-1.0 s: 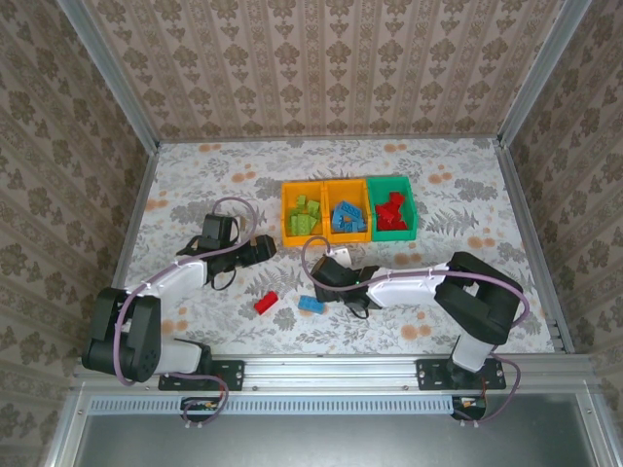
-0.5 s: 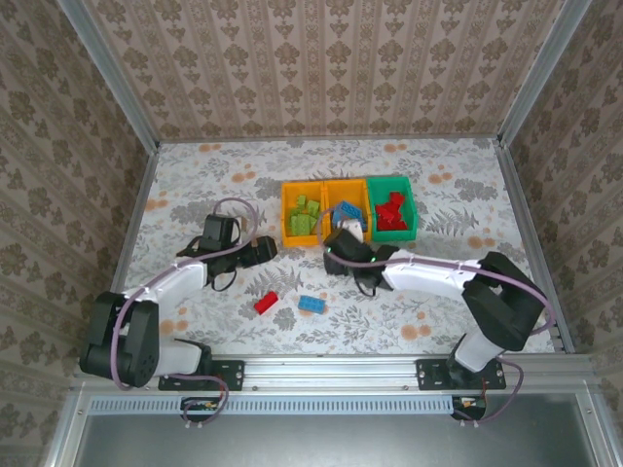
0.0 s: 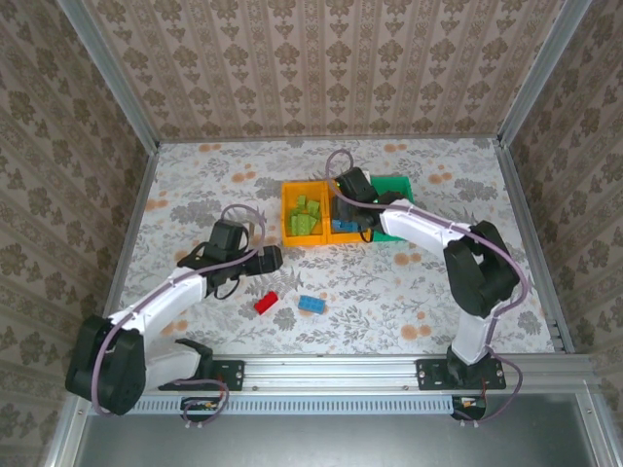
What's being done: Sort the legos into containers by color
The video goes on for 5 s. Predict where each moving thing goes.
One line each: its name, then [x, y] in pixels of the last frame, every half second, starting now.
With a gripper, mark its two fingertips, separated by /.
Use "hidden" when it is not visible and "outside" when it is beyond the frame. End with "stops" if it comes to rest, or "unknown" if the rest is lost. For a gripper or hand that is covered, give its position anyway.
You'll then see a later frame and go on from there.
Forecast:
red lego brick: [266, 303] [266, 303] hidden hidden hidden [266, 303] hidden [368, 186] [387, 192] [396, 199] [396, 199]
robot's left gripper: [246, 262]/[276, 257] [243, 300]/[275, 295] [243, 313]/[275, 302] [244, 306]/[273, 303] [248, 302]/[268, 304] [264, 297]/[271, 298] [310, 220]/[317, 221] [369, 187]/[375, 188] [380, 192]/[390, 191] [369, 194]/[392, 190] [321, 182]/[342, 173]
robot's right gripper: [341, 206]/[362, 206] [337, 198]/[361, 198] [336, 202]/[365, 202] [342, 205]/[372, 204] [349, 201]/[381, 201] [373, 200]/[406, 203] [387, 250]/[418, 253] [370, 279]/[400, 280] [367, 283]/[397, 284] [344, 295]/[374, 283] [310, 310]/[330, 285]

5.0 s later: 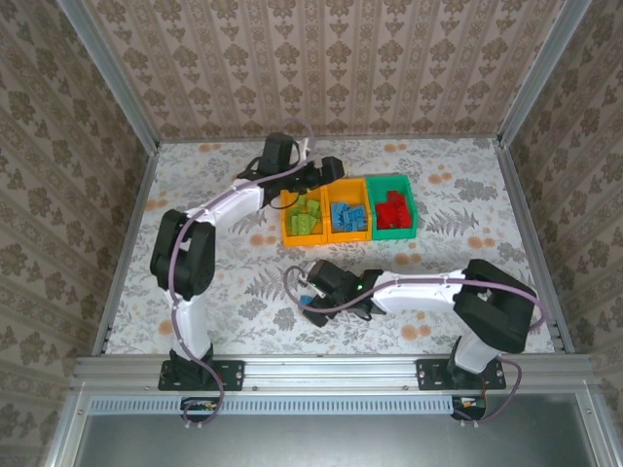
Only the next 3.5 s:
blue lego brick: [311, 305] [314, 296] [331, 235] [347, 189] hidden [352, 202] stops
robot's left gripper: [323, 182]/[345, 173] [286, 191]/[306, 178] [268, 199]/[289, 188] [259, 212]/[281, 201] [250, 218]/[273, 207] [202, 229]/[236, 223] [176, 239]/[212, 234] [190, 230]/[223, 230]
robot's right gripper: [311, 310]/[331, 285] [311, 308]/[318, 297] [332, 235]/[342, 231] [343, 192]/[356, 192] [341, 195]/[365, 196] [401, 205]/[437, 204] [422, 222]/[457, 224] [421, 217]/[455, 218]

